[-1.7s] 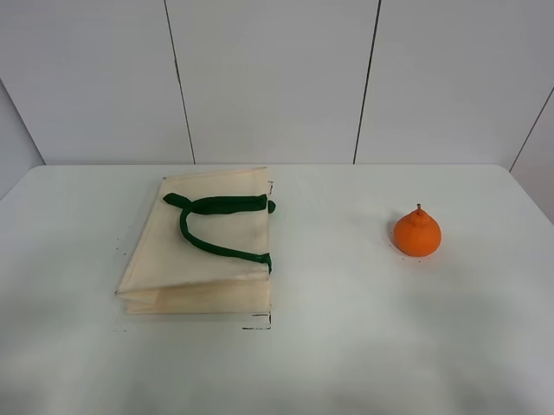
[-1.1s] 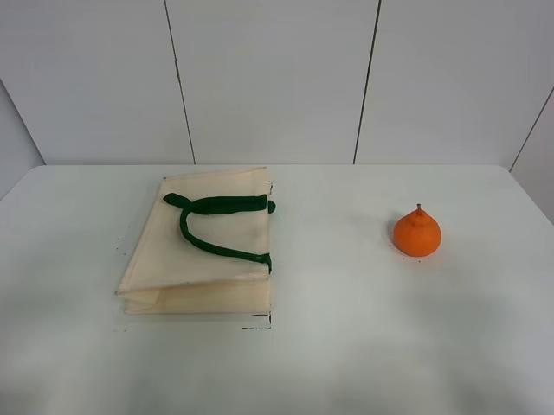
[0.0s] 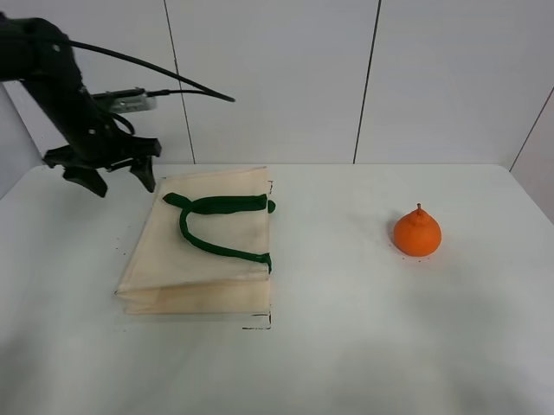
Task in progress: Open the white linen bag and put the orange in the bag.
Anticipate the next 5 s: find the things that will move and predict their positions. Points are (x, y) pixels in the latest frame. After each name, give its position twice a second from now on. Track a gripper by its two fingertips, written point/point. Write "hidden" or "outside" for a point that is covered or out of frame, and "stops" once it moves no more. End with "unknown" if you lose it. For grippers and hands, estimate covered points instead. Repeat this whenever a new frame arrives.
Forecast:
white linen bag with green handles: (203, 243) (203, 243) (203, 243) (203, 243) (202, 237) (204, 226) (207, 217) stops
orange with a stem: (417, 233) (417, 233) (417, 233) (417, 233) (417, 233) (417, 233) (417, 233) (417, 232) (407, 208) (324, 110) (261, 169)
left gripper: (103, 196)/(152, 192) (130, 210)/(165, 207) (157, 225)/(177, 222) (184, 239)/(190, 237) (178, 121)/(185, 120) (172, 81)/(180, 81) (168, 54)/(177, 54) stops
right gripper: outside outside outside outside outside outside (431, 185)/(495, 184) (400, 227)/(444, 226) (401, 212)/(414, 204) (314, 117)/(331, 112) (244, 167)/(278, 167)

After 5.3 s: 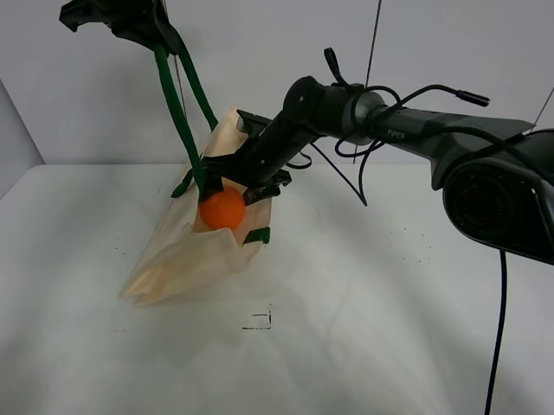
white linen bag with green handles: (208, 219) (214, 222) (214, 222) (214, 222) (214, 222) (214, 222) (214, 224) (214, 230) (215, 236) (215, 240) (216, 242)
orange with a stem: (222, 208) (208, 227) (208, 227) (208, 227) (208, 227) (208, 227) (208, 227) hidden hidden hidden hidden
left gripper: (168, 54)/(177, 54) (169, 54)/(177, 54) (169, 54)/(177, 54) (169, 54)/(177, 54) (169, 54)/(177, 54) (169, 54)/(177, 54) (172, 63)/(180, 63) (182, 91)/(190, 90) (190, 120)/(200, 119) (186, 158)/(216, 154) (154, 178)/(195, 173)
right gripper: (201, 201)/(246, 204) (263, 198)/(312, 186) (368, 180)/(417, 173) (404, 195)/(461, 189) (460, 246)/(510, 242) (531, 338)/(552, 338) outside outside outside outside outside

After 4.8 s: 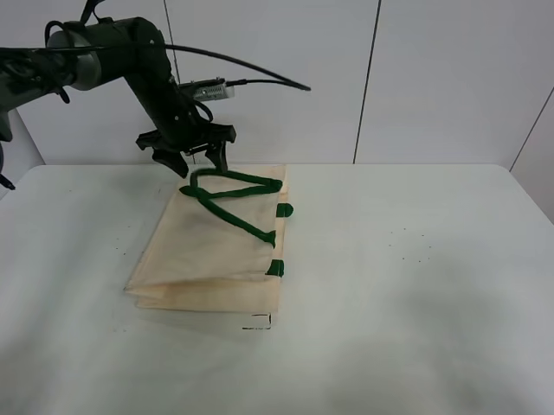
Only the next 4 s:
left gripper: (184, 177)/(224, 172) (121, 179)/(164, 174) (86, 183)/(130, 180) (39, 258)/(72, 253) (0, 320)/(24, 315) outside outside outside outside

